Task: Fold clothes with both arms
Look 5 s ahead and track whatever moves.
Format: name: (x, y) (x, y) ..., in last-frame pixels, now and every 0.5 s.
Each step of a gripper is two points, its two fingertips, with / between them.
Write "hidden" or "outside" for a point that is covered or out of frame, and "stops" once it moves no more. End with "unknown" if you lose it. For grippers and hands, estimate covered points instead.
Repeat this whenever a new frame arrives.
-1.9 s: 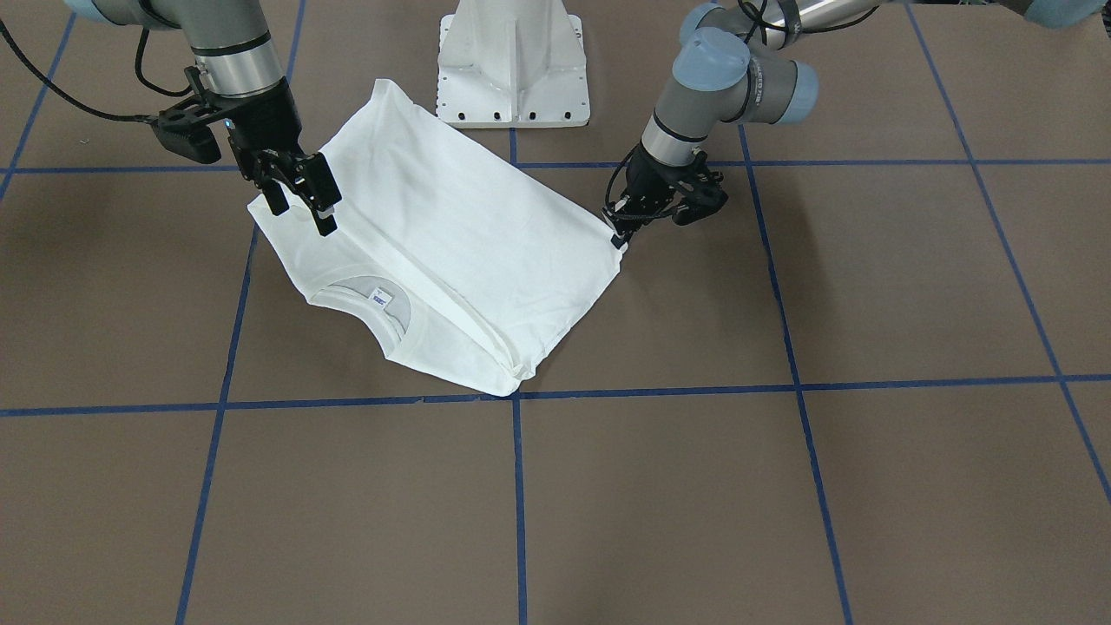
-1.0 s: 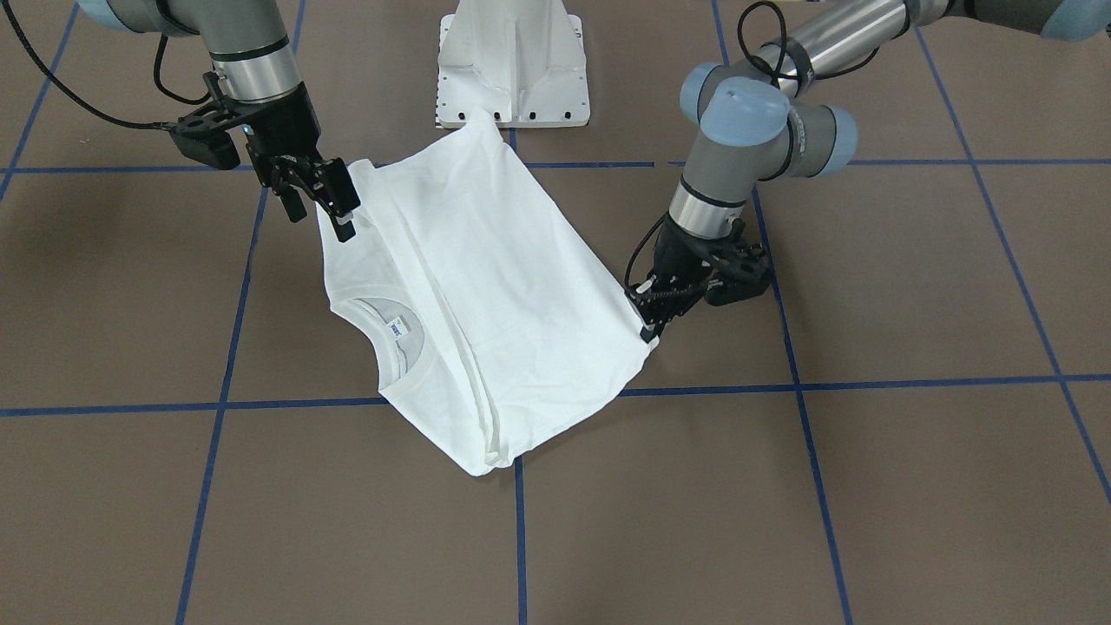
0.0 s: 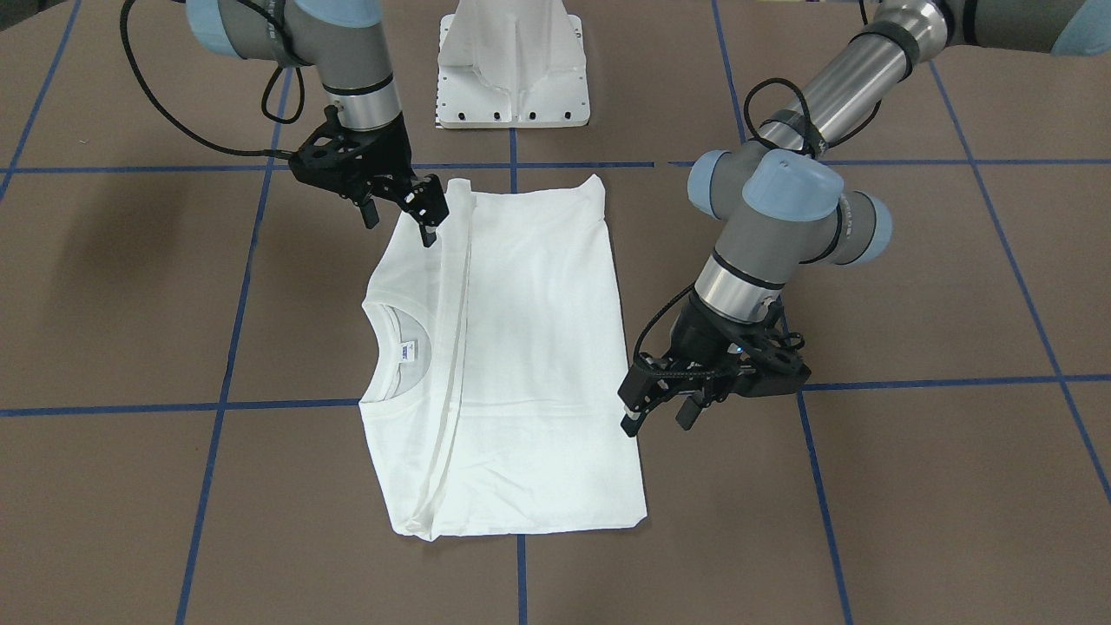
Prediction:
robot's left gripper: (678, 430)/(628, 435) (712, 379)/(658, 377) (723, 374)/(671, 373) stops
robot's right gripper: (428, 246)/(375, 229) (475, 215)/(416, 211) (472, 200)/(416, 203) (475, 198)/(421, 200) (431, 210)/(376, 213) (392, 204)/(333, 207) (438, 203)/(382, 191) (461, 215)/(421, 191) (450, 220)/(420, 195) (438, 219)/(409, 193) (435, 219)/(410, 196)

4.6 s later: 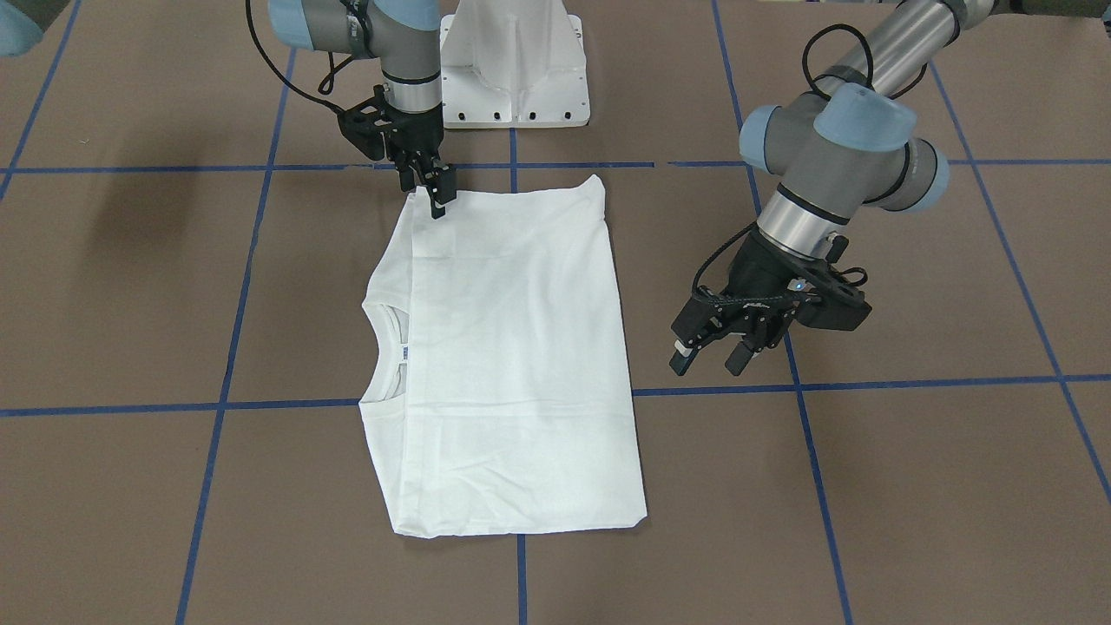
white T-shirt: (505, 363) (505, 363) (505, 363) (504, 361) (502, 360) (499, 359) (497, 358) (494, 341) (491, 317) (487, 293) (487, 295)
robot's left gripper: (729, 373)/(677, 372) (730, 374)/(678, 373) (730, 374)/(678, 373) (720, 365)/(670, 365) (624, 251)/(583, 250) (599, 180)/(564, 184) (591, 179)/(559, 184) (586, 184)/(565, 188) (573, 181)/(572, 181) (568, 125)/(568, 125) (564, 134)/(563, 134)
robot's right gripper: (437, 218)/(409, 193) (433, 219)/(411, 199) (424, 213)/(421, 210) (422, 209)/(420, 207) (408, 202)/(406, 200) (405, 202)/(403, 200) (405, 202)/(403, 200) (406, 201)/(404, 199) (407, 198)/(405, 196) (400, 148)/(398, 146) (391, 155)/(389, 153)

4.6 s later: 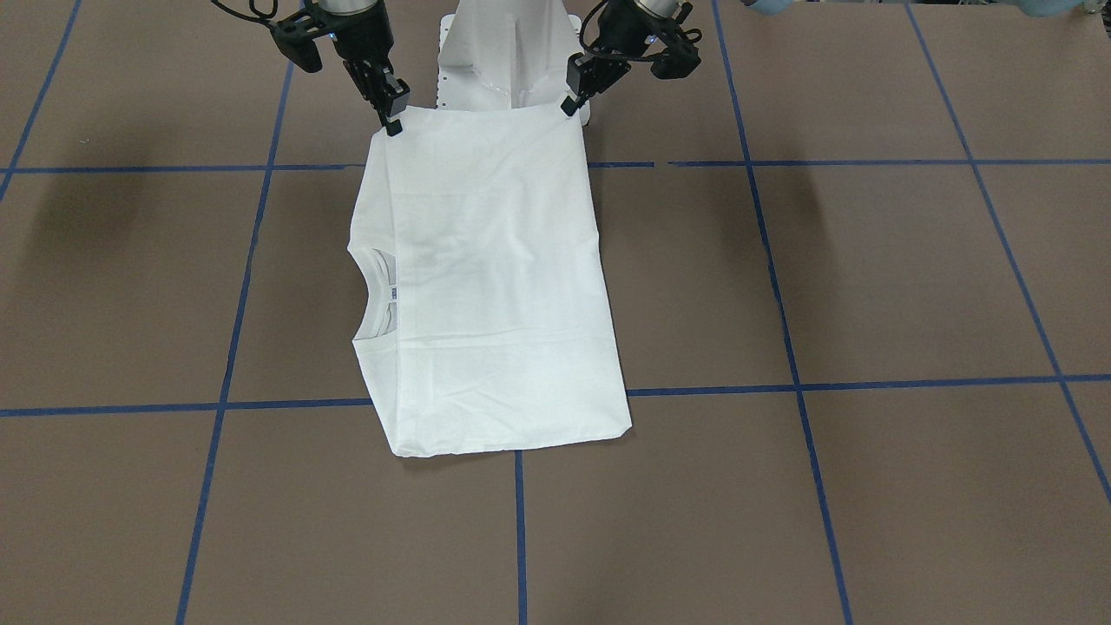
white T-shirt: (486, 286) (488, 299) (489, 325) (491, 352) (499, 368) stops
robot's left gripper: (566, 115)/(566, 115) (565, 157)/(564, 157) (590, 256)/(589, 256) (599, 311)/(598, 311) (629, 390)/(627, 390) (712, 451)/(670, 465) (752, 431)/(693, 431) (891, 393)/(826, 375) (1102, 360)/(1026, 340) outside outside
robot's right gripper: (395, 136)/(393, 135) (394, 178)/(392, 176) (394, 259)/(391, 256) (407, 331)/(404, 328) (408, 418)/(397, 408) (332, 508)/(282, 475) (236, 480)/(177, 454) (30, 420)/outside outside outside outside

